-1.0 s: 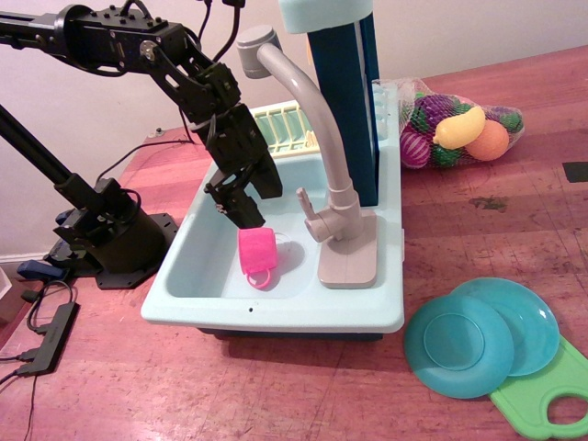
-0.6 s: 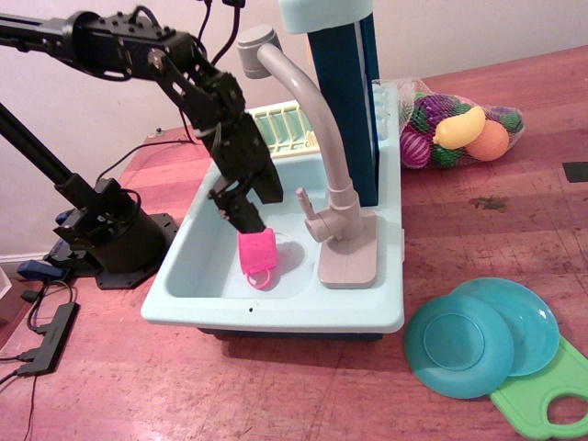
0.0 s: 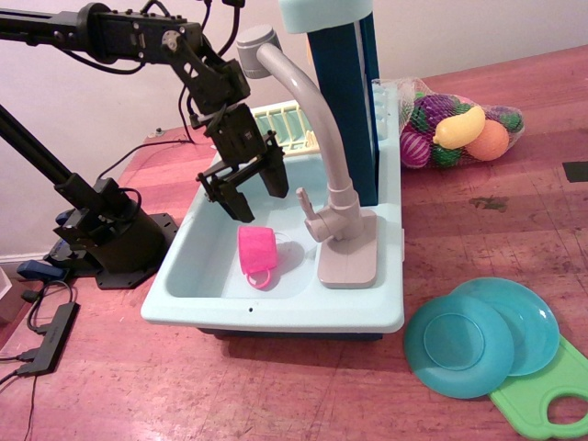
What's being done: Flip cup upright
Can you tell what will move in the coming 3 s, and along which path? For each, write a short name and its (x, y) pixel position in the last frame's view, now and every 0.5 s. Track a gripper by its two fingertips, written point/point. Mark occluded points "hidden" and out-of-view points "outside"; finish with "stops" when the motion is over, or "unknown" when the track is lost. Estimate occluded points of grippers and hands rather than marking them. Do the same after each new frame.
pink plastic cup: (257, 254) (257, 254) (257, 254) (257, 254) (257, 254) (230, 268) (228, 270)
black robot gripper: (245, 220)/(280, 196) (230, 216)/(268, 195) (214, 212)/(255, 195) (214, 216)/(252, 199) (228, 244)/(266, 224) (232, 264)/(266, 255) (239, 265)/(258, 264)

